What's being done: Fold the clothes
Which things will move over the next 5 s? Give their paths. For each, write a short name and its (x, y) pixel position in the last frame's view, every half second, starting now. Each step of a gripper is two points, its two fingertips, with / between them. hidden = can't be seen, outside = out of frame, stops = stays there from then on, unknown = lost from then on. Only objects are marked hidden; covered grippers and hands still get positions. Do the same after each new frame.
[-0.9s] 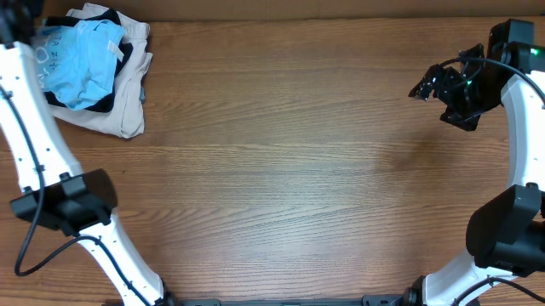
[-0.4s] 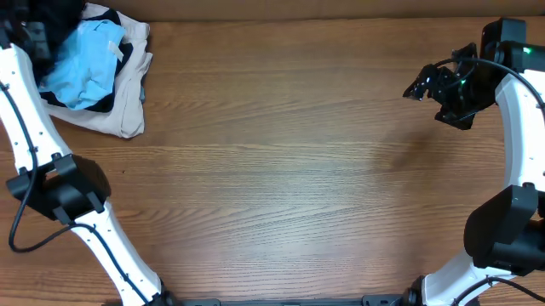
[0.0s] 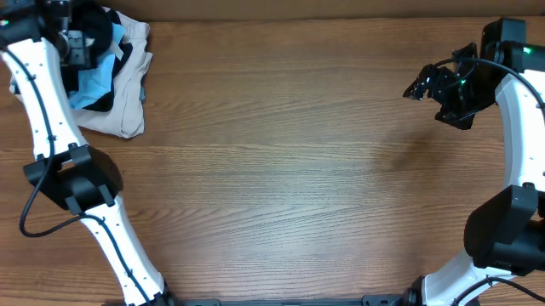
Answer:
black folded garment: (75, 41) (77, 56) stops
robot's left gripper: (54, 56)/(91, 56) (96, 53)/(139, 58) (68, 29)/(120, 31) (33, 8)/(96, 9) (33, 8)/(96, 10) (33, 8)/(97, 10) (34, 8)/(97, 10) (34, 9)/(97, 10) (34, 8)/(97, 10) (34, 8)/(97, 10) (36, 28)/(100, 29)
robot's right gripper: (405, 96)/(436, 117) (408, 91)/(439, 111) (426, 58)/(465, 79) (464, 43)/(510, 70) (472, 41)/(514, 76) (447, 35)/(496, 62) (418, 121)/(457, 134) (401, 166)/(434, 175) (405, 167)/(439, 175) stops

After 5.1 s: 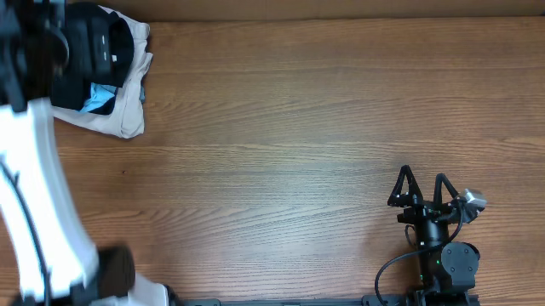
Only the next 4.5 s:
robot's left gripper: (38, 49)/(103, 50) (72, 145)/(137, 147) (122, 146)/(178, 151) (137, 168)/(186, 171) (145, 179)/(191, 180) stops

